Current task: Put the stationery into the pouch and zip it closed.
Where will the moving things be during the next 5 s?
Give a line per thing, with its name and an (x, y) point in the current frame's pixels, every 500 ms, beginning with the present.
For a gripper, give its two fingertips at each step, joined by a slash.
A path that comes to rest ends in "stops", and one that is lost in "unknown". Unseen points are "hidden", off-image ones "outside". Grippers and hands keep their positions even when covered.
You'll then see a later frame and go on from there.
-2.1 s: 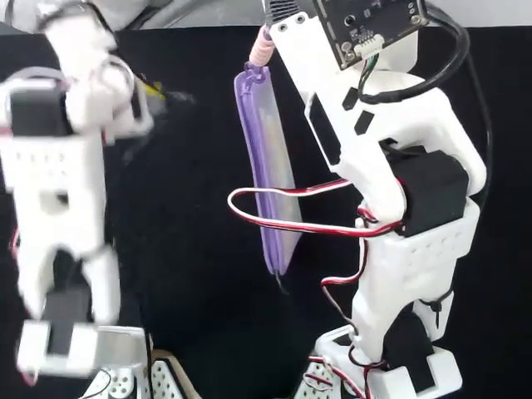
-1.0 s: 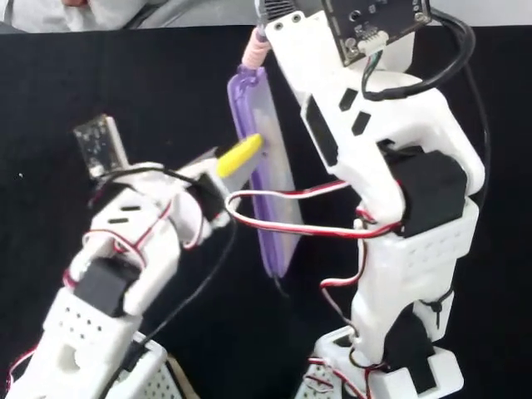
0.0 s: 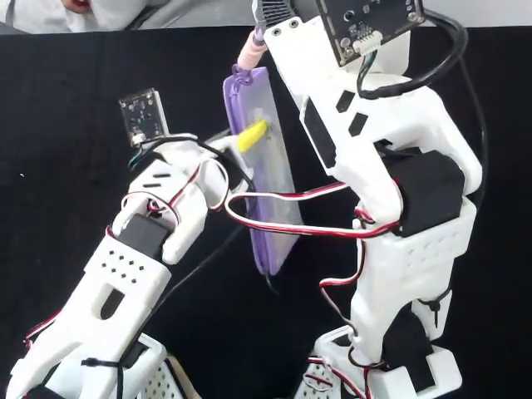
translucent purple zipper pouch: (265, 171) (246, 170) (227, 169) (208, 185) (195, 197) (194, 199) (164, 194) (149, 192) stops
left gripper: (238, 129)/(269, 124) (217, 139)/(243, 136) (197, 149)/(217, 149) (187, 160)/(201, 163) (179, 168)/(192, 172) (180, 172)/(193, 175) (129, 185)/(148, 186) (104, 191)/(126, 190) (106, 189)/(128, 189) stops
right gripper: (256, 12)/(263, 7) (278, 11)/(285, 5) (301, 9)/(307, 4) (324, 8)/(331, 3) (344, 22)/(350, 17) (354, 37)/(366, 33) (372, 60)/(403, 51) (356, 67)/(401, 54) (314, 61)/(369, 48) (273, 55)/(337, 42) (223, 151)/(270, 121)

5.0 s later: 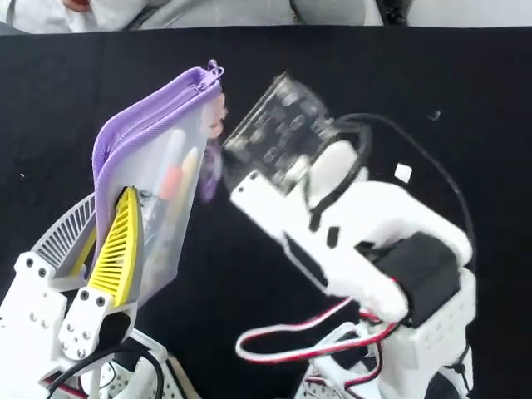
translucent purple zipper pouch: (148, 193) (141, 189) (138, 188) (139, 191) (149, 205) (162, 218) (168, 228) (173, 223) (193, 212) (181, 190) (192, 167)
left gripper: (108, 188)/(130, 187) (105, 187)/(127, 186) (104, 187)/(126, 187) (107, 187)/(128, 187) (113, 190)/(135, 190) (129, 186)/(150, 188) (140, 183)/(159, 187) (144, 179)/(174, 188) (163, 159)/(214, 176) (96, 147)/(150, 149) (64, 146)/(116, 136)
right gripper: (223, 151)/(270, 121) (190, 137)/(232, 80) (186, 116)/(222, 62) (190, 106)/(203, 86) (222, 89)/(232, 77) (246, 94)/(255, 81) (259, 100)/(268, 88) (254, 102)/(264, 90) (255, 107)/(264, 93) (258, 104)/(267, 91) (264, 100)/(273, 91)

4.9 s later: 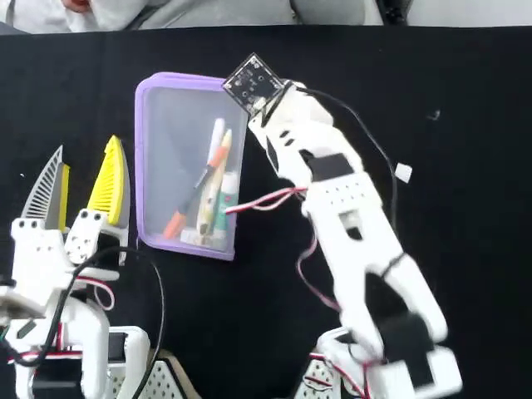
translucent purple zipper pouch: (190, 165) (200, 174) (204, 178) stops
left gripper: (62, 145)/(115, 136) (69, 146)/(119, 136) (60, 138)/(111, 129) (41, 140)/(60, 135) (60, 162)/(67, 161) (86, 192)/(93, 191) (111, 221)/(118, 221) (130, 240)/(137, 243) (136, 254)/(142, 255) (124, 252)/(130, 253) (119, 251)/(125, 253)
right gripper: (262, 98)/(271, 90) (271, 108)/(283, 98) (278, 89)/(318, 54) (333, 54)/(409, 18) (396, 117)/(497, 97) (371, 155)/(431, 141) (346, 192)/(364, 185) (328, 229)/(336, 226) (323, 240)/(331, 237) (331, 239)/(339, 236) (363, 235)/(370, 234)

